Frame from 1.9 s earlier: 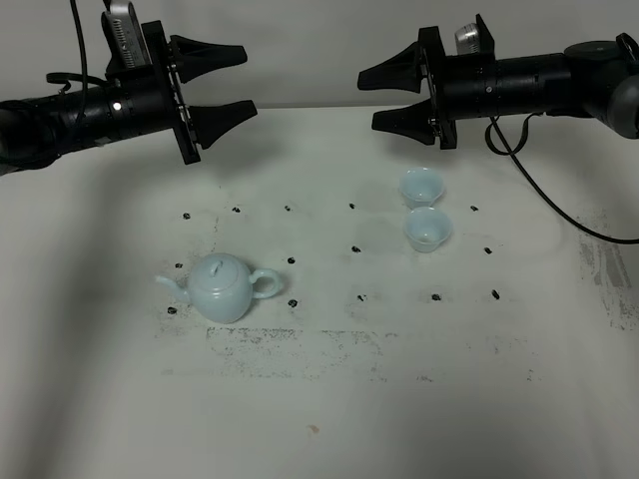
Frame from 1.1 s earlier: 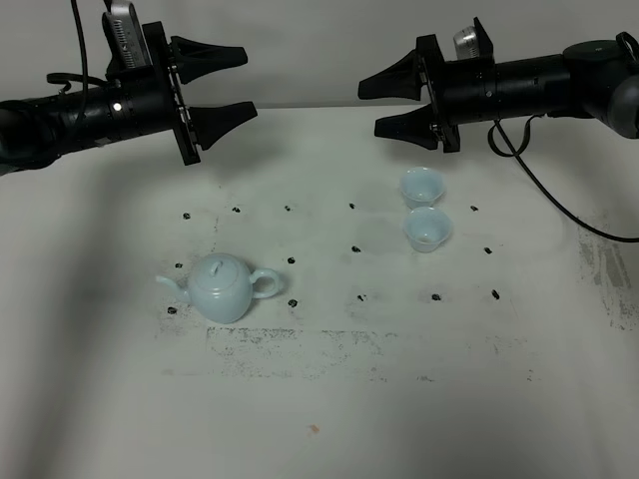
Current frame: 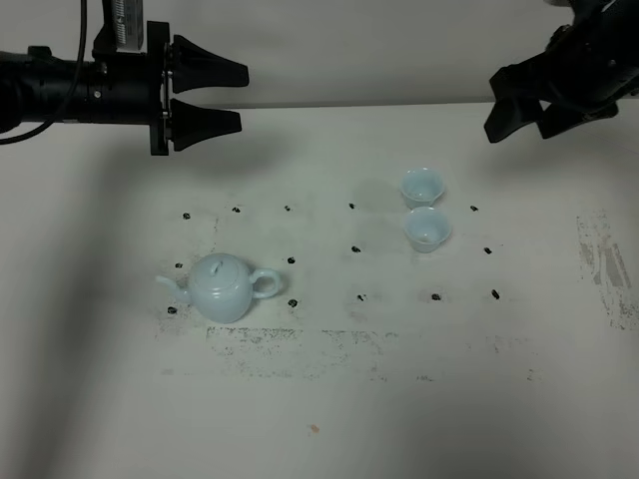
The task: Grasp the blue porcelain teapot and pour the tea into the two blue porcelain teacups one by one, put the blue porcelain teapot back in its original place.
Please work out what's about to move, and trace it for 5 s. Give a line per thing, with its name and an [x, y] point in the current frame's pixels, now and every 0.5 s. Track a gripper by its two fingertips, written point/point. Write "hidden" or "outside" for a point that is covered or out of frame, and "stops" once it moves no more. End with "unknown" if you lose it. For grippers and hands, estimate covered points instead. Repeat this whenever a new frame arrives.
left gripper: [248, 76]/[241, 122] [230, 73]/[208, 112] [208, 92]/[176, 121] [211, 139]/[179, 164] [211, 139]/[178, 164] [211, 139]/[178, 164] [212, 139]/[179, 163] [280, 152]/[254, 171] [309, 221]/[327, 238] [257, 216]/[288, 239] [241, 222]/[274, 246]
right gripper: [488, 136]/[542, 132] [577, 173]/[628, 166] outside outside outside outside outside outside outside outside outside

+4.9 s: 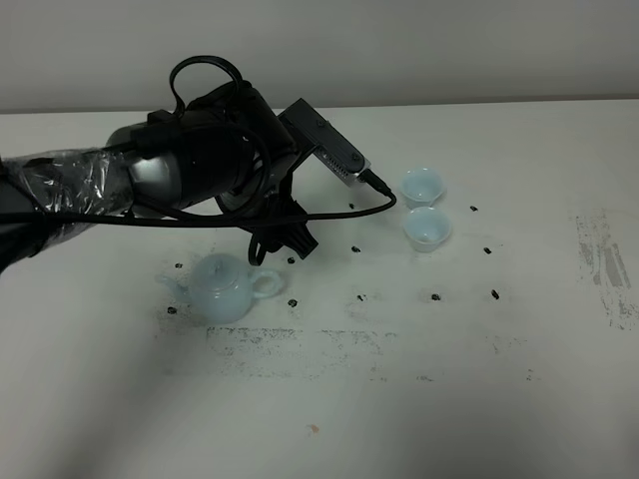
left gripper: [242, 220]/[275, 243] [240, 231]/[273, 255] [241, 243]/[273, 268] [245, 254]/[277, 279] [258, 263]/[288, 286] [276, 272]/[304, 295] [271, 282]/[299, 305] [259, 286]/[288, 309] [255, 290]/[285, 314] [282, 295]/[312, 320] [314, 318]/[343, 343]

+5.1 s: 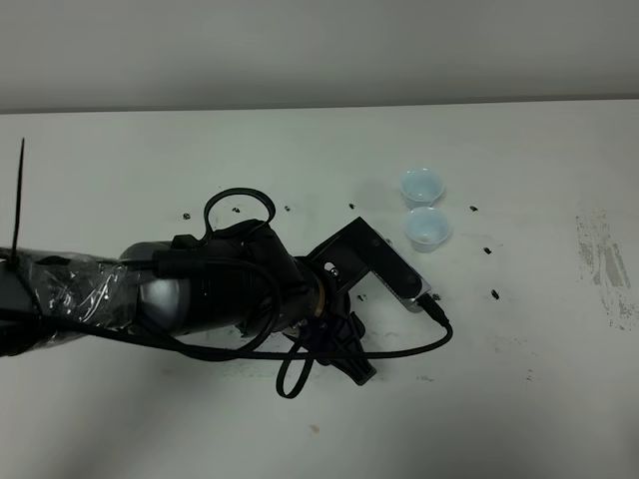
left gripper: [312, 318]/[341, 343] [265, 321]/[296, 346] [232, 327]/[264, 352] [212, 331]/[245, 356] [201, 326]/[235, 350] [186, 322]/[219, 345] [182, 320]/[215, 342] [171, 303]/[208, 324] [157, 308]/[192, 329] [163, 316]/[196, 337] [170, 321]/[202, 344]

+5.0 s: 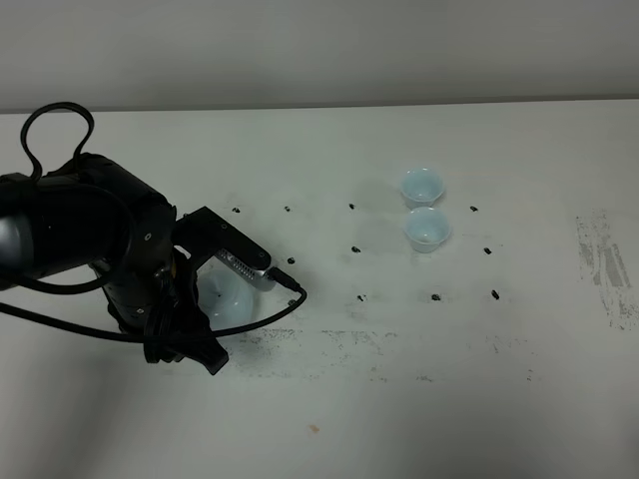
left gripper: [170, 321]/[202, 343] [173, 323]/[204, 346] [178, 320]/[207, 344] [183, 317]/[212, 340] [187, 317]/[213, 337] [193, 321]/[207, 333] [195, 325]/[203, 331] stops

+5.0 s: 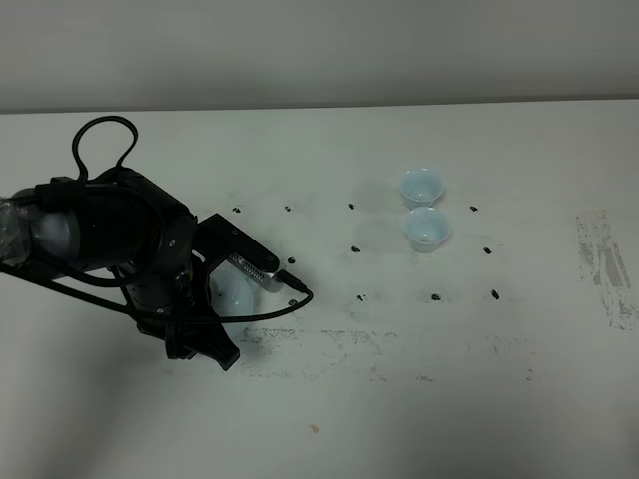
blue porcelain teapot: [222, 301] [222, 301] [222, 301] [222, 300] [223, 299] [223, 298] [226, 294] [227, 288] [223, 273] [218, 246] [219, 219]
left gripper: [195, 325]/[202, 331] [195, 324]/[202, 330] [195, 323]/[202, 329] [196, 323]/[203, 329] [197, 322]/[204, 328] [197, 321]/[204, 327] [200, 318]/[207, 324] [202, 312]/[209, 318] [195, 298]/[202, 304] [181, 260]/[187, 268] [175, 222]/[178, 231]

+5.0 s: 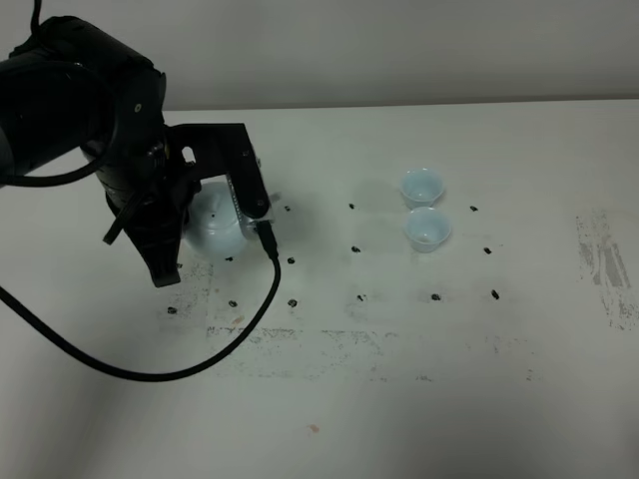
blue porcelain teapot: [219, 219] [245, 183] [286, 181] [326, 178] [351, 172] [357, 153] [363, 142] [367, 140] [371, 137] [374, 135] [377, 133]
left gripper: [175, 222]/[178, 231] [202, 184]/[205, 193] [246, 181]/[248, 190] [290, 178]/[291, 186] [315, 171]/[316, 179] [319, 149]/[320, 156] [324, 134]/[325, 142] [330, 128]/[329, 136] [336, 123]/[334, 131] [341, 118]/[338, 126] [345, 114]/[342, 121]

